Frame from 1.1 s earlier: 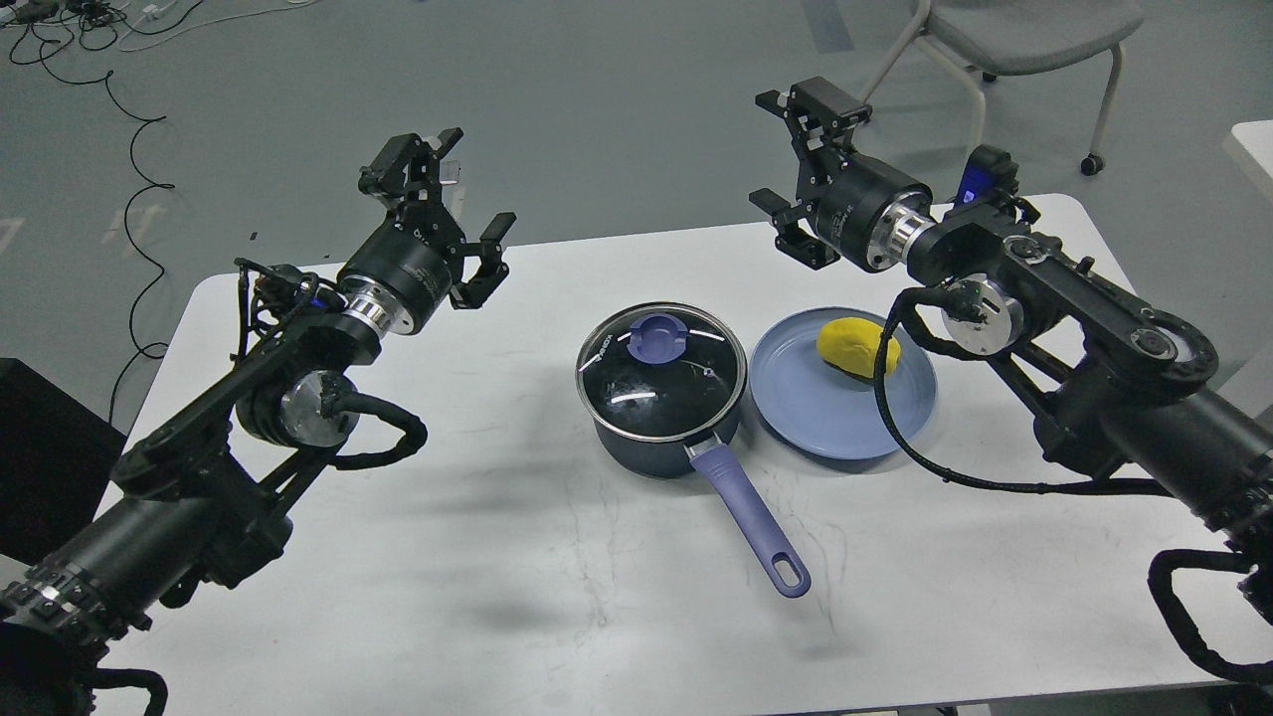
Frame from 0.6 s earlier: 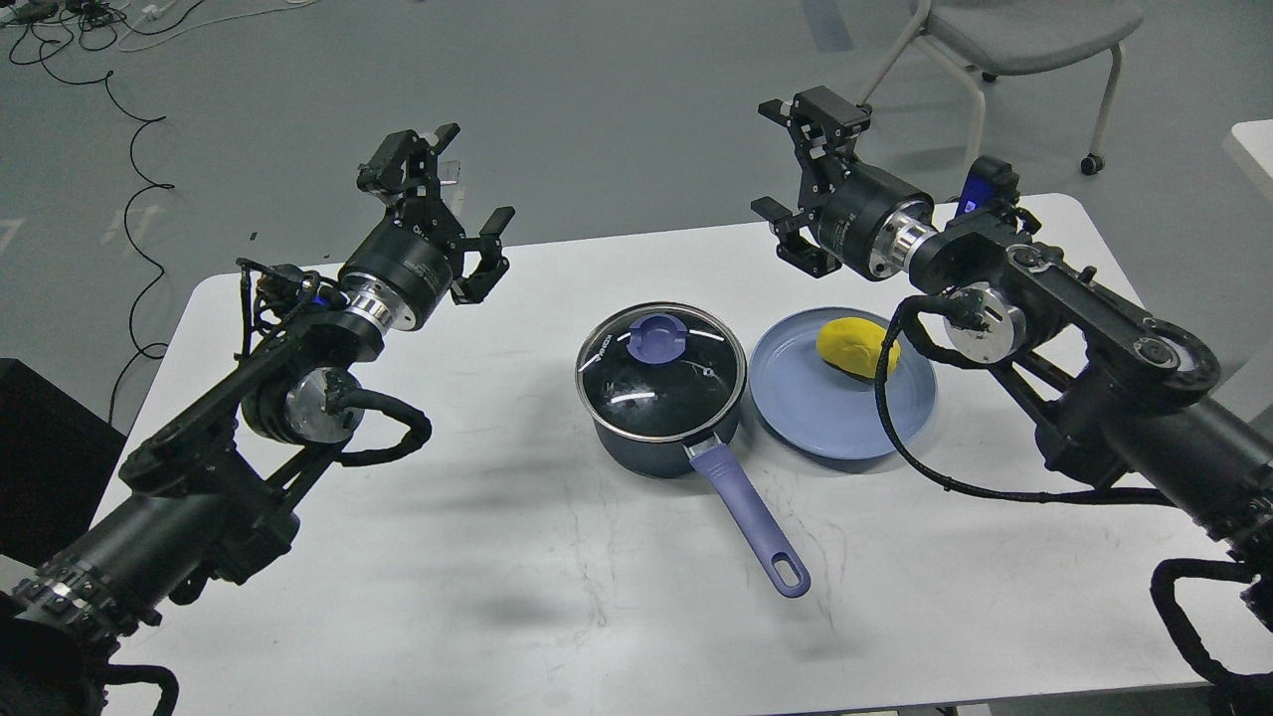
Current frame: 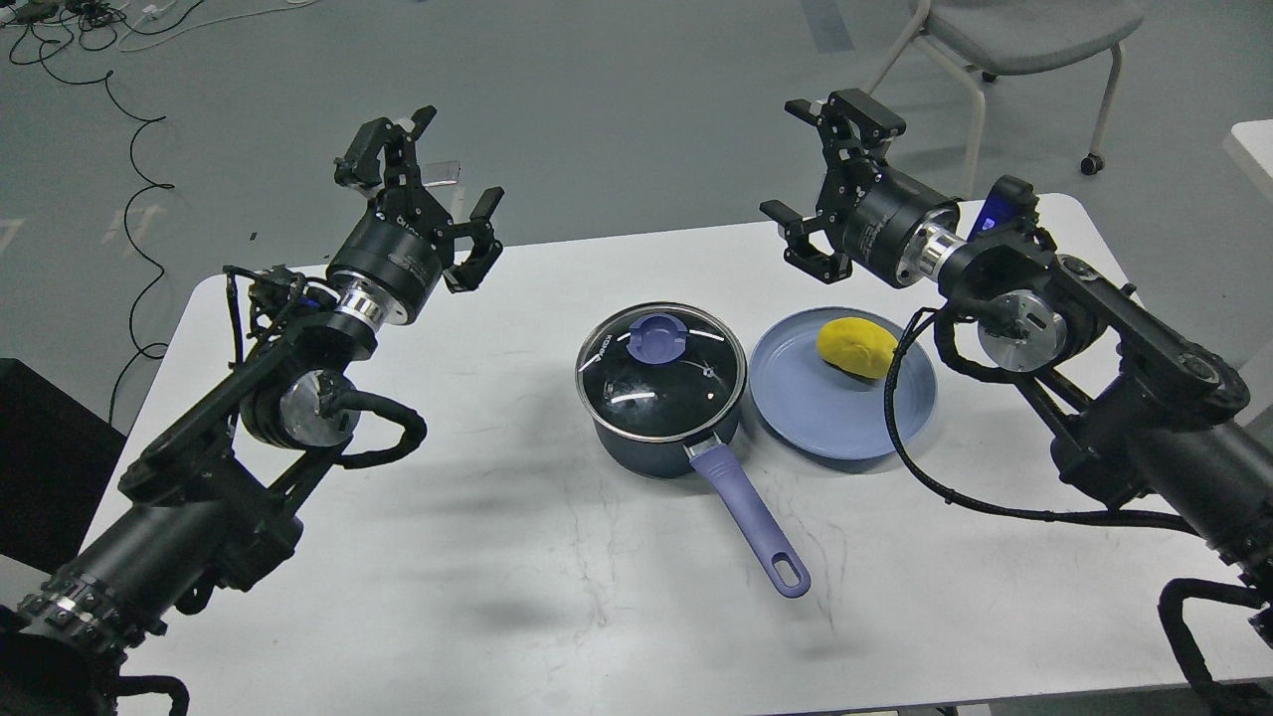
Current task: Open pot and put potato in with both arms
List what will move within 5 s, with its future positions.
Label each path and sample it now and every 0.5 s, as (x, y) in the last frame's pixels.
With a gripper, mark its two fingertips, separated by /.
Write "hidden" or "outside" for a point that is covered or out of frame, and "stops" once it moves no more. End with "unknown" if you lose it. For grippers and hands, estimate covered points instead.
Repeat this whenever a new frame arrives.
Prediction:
robot's left gripper: (419, 104)/(486, 176) (368, 97)/(449, 161) (408, 102)/(470, 173) (634, 213)/(582, 207) (676, 331)/(620, 277) (698, 348)/(648, 290) (703, 354)/(657, 299) (702, 362)/(663, 314) (693, 358)/(652, 308) (694, 353)/(653, 302) (680, 350)/(663, 329)
robot's right gripper: (794, 101)/(767, 194) (797, 125)/(771, 215) (815, 95)/(786, 187) (861, 96)/(832, 186) (907, 114)/(877, 201) (914, 113)/(883, 200) (920, 128)/(890, 213) (926, 128)/(895, 213) (929, 128)/(898, 214) stops

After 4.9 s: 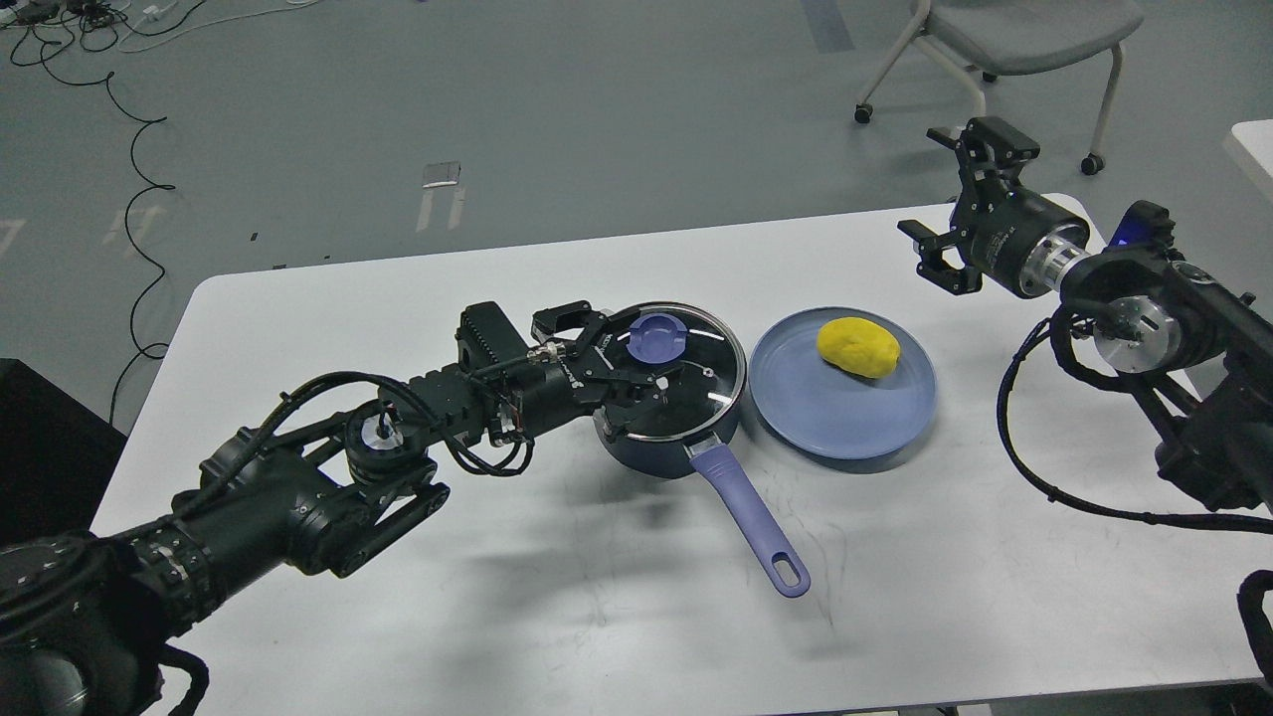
glass pot lid with blue knob: (660, 370) (586, 379) (484, 392) (385, 426) (380, 445) (376, 435) stops
yellow potato: (857, 348) (857, 348) (857, 348) (857, 348) (857, 348) (857, 348) (857, 348) (857, 348) (857, 348) (857, 348) (828, 324)
robot's left gripper: (683, 358)/(658, 326) (677, 349)/(660, 329) (587, 278)/(569, 259) (397, 393)/(377, 380) (389, 446)/(348, 423) (378, 376)/(312, 350) (298, 103)/(266, 141) (238, 28)/(275, 115) (248, 40)/(283, 125) (255, 63)/(286, 145) (257, 73)/(286, 154)
robot's right gripper: (937, 130)/(906, 215) (938, 135)/(907, 219) (931, 134)/(901, 219) (926, 139)/(897, 224) (927, 141)/(898, 225) (902, 145)/(880, 229) (798, 235)/(833, 292) (792, 262)/(857, 249) (818, 318)/(878, 285) (831, 339)/(878, 313) (837, 357)/(875, 334)

